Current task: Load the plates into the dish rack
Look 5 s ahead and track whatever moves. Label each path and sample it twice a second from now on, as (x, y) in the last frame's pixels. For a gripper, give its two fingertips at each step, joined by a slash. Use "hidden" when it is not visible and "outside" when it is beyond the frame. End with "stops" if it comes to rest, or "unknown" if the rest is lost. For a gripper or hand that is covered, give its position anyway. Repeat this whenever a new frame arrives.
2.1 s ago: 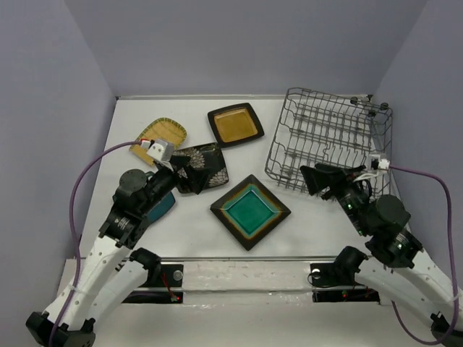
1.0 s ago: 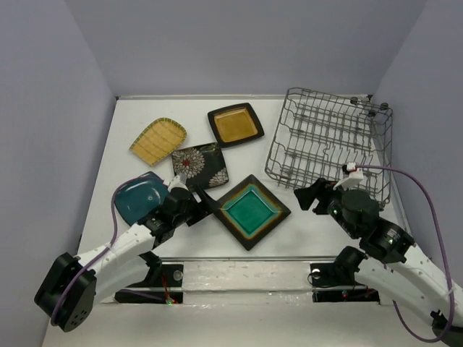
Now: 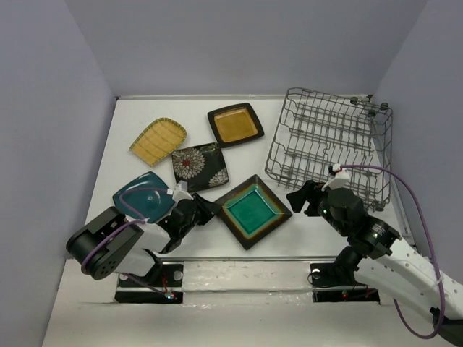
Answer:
green square plate with dark rim: (252, 212) (248, 213) (242, 217) (245, 214) (247, 211) (247, 211) (257, 196) (300, 147) (376, 135) (379, 137) (372, 136)
robot's left gripper: (217, 206)/(220, 204) (215, 200)/(216, 200) (208, 202)/(208, 201) (211, 192)/(211, 192) (219, 187)/(219, 187) (221, 180)/(221, 180) (199, 159)/(217, 163) (191, 163)/(212, 167) (190, 165)/(210, 172) (192, 168)/(212, 178) (191, 169)/(212, 179)
robot's right gripper: (287, 194)/(304, 194) (282, 196)/(302, 195) (263, 208)/(282, 201) (261, 210)/(279, 203) (253, 214)/(263, 204) (257, 211)/(257, 210) (263, 202)/(265, 201) (307, 145)/(310, 145) (385, 144)/(389, 147) (385, 142)/(389, 144) (379, 143)/(382, 144)

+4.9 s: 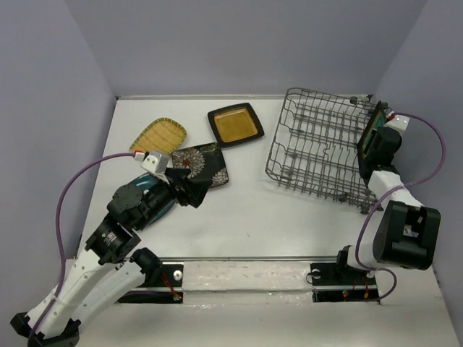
black floral square plate: (200, 168) (200, 168) (200, 168) (200, 168) (200, 168) (200, 168) (200, 168) (200, 168) (200, 168) (200, 173) (208, 176)
robot's left gripper: (191, 169)/(212, 179) (193, 170)/(214, 179) (194, 170)/(215, 179) (194, 170)/(215, 178) (194, 170)/(214, 178) (190, 168)/(212, 175) (169, 161)/(193, 161) (166, 160)/(189, 158) stops
robot's right gripper: (379, 143)/(382, 144) (381, 142)/(384, 143) (381, 139)/(384, 141) (376, 143)/(382, 147) (369, 146)/(386, 157) (383, 116)/(402, 135) (254, 133)/(268, 133) (219, 155)/(232, 155) (212, 161)/(220, 161) (213, 164)/(215, 164) (226, 163)/(227, 164)

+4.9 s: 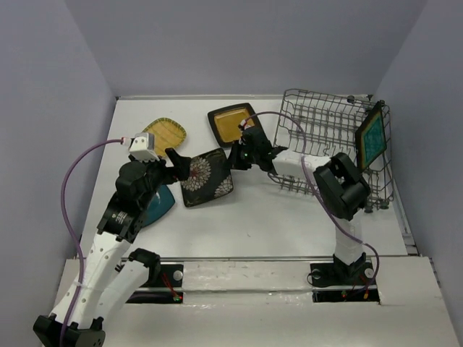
black floral square plate: (205, 178) (218, 170) (219, 162) (220, 162) (222, 168) (229, 177) (235, 186) (255, 161) (317, 143) (347, 140) (352, 141)
robot's left gripper: (165, 159)/(189, 158) (177, 161)/(198, 160) (185, 169)/(203, 163) (201, 163)/(201, 163) (201, 167)/(202, 167) (212, 174)/(213, 174) (210, 170)/(215, 171) (192, 159)/(210, 160) (183, 165)/(203, 168) (188, 172)/(209, 179) (188, 174)/(209, 181)
robot's right gripper: (224, 167)/(225, 167) (235, 158)/(236, 158) (242, 148)/(243, 148) (243, 154)/(243, 154) (236, 160)/(242, 160) (241, 160)/(243, 158) (246, 164)/(247, 164) (270, 149)/(271, 149) (334, 135)/(337, 136) (369, 133)/(372, 134) (375, 122)/(377, 122)

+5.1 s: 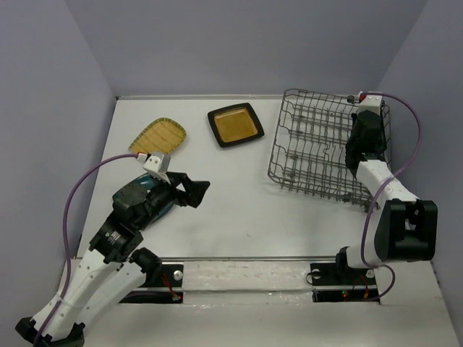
teal blue plate: (144, 200) (144, 200) (144, 200) (144, 200) (144, 200) (144, 200) (144, 200) (160, 207) (189, 220) (184, 218) (184, 217)
robot's left gripper: (187, 174)/(209, 181) (188, 174)/(210, 181) (187, 174)/(209, 181) (187, 173)/(208, 180) (177, 169)/(200, 173) (155, 164)/(179, 160) (157, 164)/(181, 160) stops
robot's right gripper: (373, 122)/(376, 122) (368, 123)/(371, 123) (363, 129)/(369, 130) (364, 121)/(386, 128) (297, 109)/(314, 112) (202, 177)/(211, 175) (169, 200)/(175, 200) (186, 206)/(186, 206) (210, 229)/(216, 230) (201, 219)/(209, 220) (204, 222)/(204, 222)

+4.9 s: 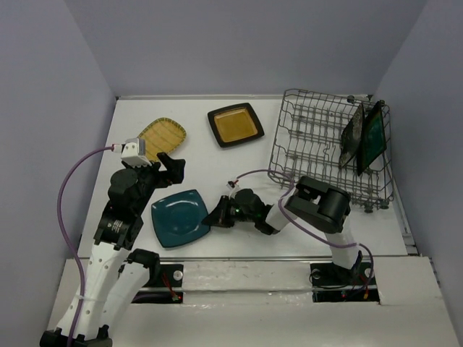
teal blue plate: (181, 218) (195, 210) (281, 152) (341, 128) (341, 131) (339, 134) stops
robot's left gripper: (160, 162)/(183, 160) (160, 162)/(183, 160) (161, 162)/(184, 160) (169, 163)/(192, 165) (176, 165)/(198, 169) (176, 166)/(199, 170) (177, 166)/(199, 169) (180, 168)/(201, 166) (194, 167)/(211, 158) (208, 141)/(223, 132) (211, 135)/(224, 126)
robot's right gripper: (204, 222)/(204, 222) (215, 211)/(216, 211) (286, 152)/(287, 152) (355, 137)/(356, 137) (356, 132)/(357, 132) (351, 131)/(352, 131) (344, 127)/(358, 129) (337, 111)/(361, 119) (300, 144)/(318, 146) (290, 157)/(305, 155) (288, 161)/(302, 158)

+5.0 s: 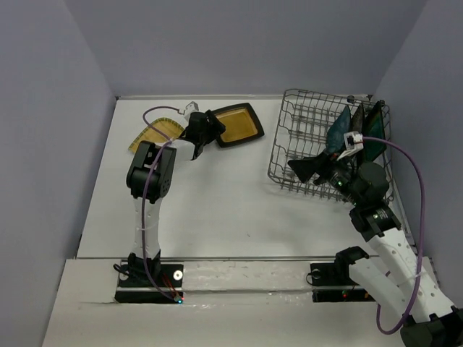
amber square plate with dark rim: (236, 125) (237, 126) (231, 139) (223, 137) (224, 148) (233, 165) (243, 171) (273, 144) (319, 123) (317, 131) (316, 135)
robot's left gripper: (211, 135)/(224, 126) (221, 129)/(222, 128) (213, 141)/(214, 140) (202, 146)/(203, 144) (198, 144)/(199, 143) (208, 155)/(208, 154) (211, 158)/(215, 157) (184, 151)/(201, 154) (181, 167)/(201, 171) stops
robot's right gripper: (288, 161)/(302, 158) (285, 161)/(298, 159) (280, 162)/(293, 160) (271, 166)/(284, 164) (262, 157)/(274, 156) (252, 165)/(259, 164) (254, 164)/(255, 164) (284, 138)/(288, 138) (331, 120)/(335, 121) (332, 120)/(336, 121) (328, 124)/(332, 125)

